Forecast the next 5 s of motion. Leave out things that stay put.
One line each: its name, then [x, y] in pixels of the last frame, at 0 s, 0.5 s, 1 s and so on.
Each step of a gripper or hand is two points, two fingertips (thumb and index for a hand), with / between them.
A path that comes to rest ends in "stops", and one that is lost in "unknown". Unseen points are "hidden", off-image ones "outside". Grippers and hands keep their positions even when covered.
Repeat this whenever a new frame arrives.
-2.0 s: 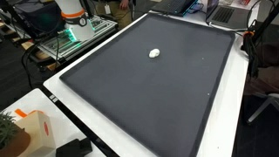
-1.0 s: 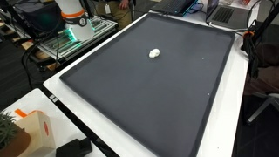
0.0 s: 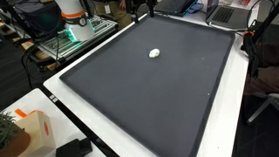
gripper: [138, 23]/[152, 18] [140, 27]/[153, 21] [147, 33]/[159, 23] [146, 36]/[157, 26] [146, 36]/[157, 27] [146, 39]/[156, 29] [146, 39]/[156, 29] [148, 38]/[157, 29] [149, 41]/[158, 32] [154, 39]/[163, 30] [154, 39]/[163, 31]

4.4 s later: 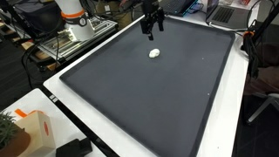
hand on the left: outside outside outside outside outside outside outside [104, 1]/[102, 4] [106, 3]/[105, 8] [105, 5]/[104, 11] [106, 7]/[105, 12]
gripper: [152, 40]/[161, 32] [154, 39]/[163, 31] [154, 36]/[164, 28] [153, 38]/[165, 30] [153, 41]/[165, 34] [156, 45]/[169, 38] [158, 47]/[171, 39] [159, 45]/[173, 38] [161, 47]/[175, 40] [163, 52]/[175, 45] [162, 55]/[173, 47]

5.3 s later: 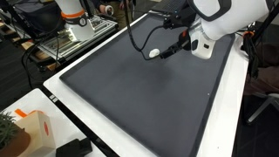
hand on the right: [120, 6]/[123, 9] [120, 6]/[123, 9] [120, 6]/[123, 9] [120, 6]/[123, 9] [120, 6]/[123, 9] [120, 6]/[123, 9] [120, 5]/[122, 8] [131, 3]/[134, 5] [151, 0]/[154, 2] outside outside
gripper: [161, 58]/[172, 50] [159, 60]/[170, 52] [157, 60]/[168, 53] [157, 60]/[167, 52] [161, 62]/[171, 53] [187, 53]/[198, 42] [175, 29]/[188, 20] [167, 23]/[181, 15] [152, 2]/outside outside outside

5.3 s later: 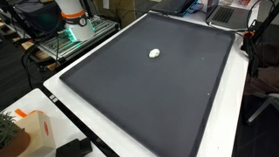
teal measuring cup: hidden hidden hidden [138, 7] [139, 5] [139, 5] [139, 7] [140, 8] [141, 8] [143, 8] [145, 11]

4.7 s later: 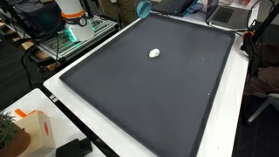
teal measuring cup: [144, 9] [145, 13] [146, 17] [148, 23] [150, 37] [150, 37] [149, 40] [148, 46] [145, 47] [141, 46] [146, 45]
gripper: outside outside outside [145, 5]/[151, 1] [147, 22]/[152, 19] [149, 21]/[153, 18] [149, 25]/[152, 21] [148, 31]/[152, 28] [151, 37]/[155, 32] [143, 32]/[147, 29] [155, 23]/[158, 19]

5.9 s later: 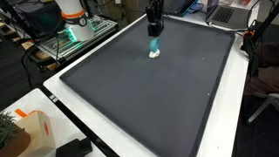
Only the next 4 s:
teal measuring cup: [155, 44] [153, 45] [153, 47] [153, 46] [154, 40] [148, 14] [141, 3] hidden hidden
gripper: [155, 30]/[159, 26] [152, 31]/[156, 28] [153, 34]/[157, 30] [153, 34]/[157, 30] [154, 24]/[159, 20] outside outside outside outside

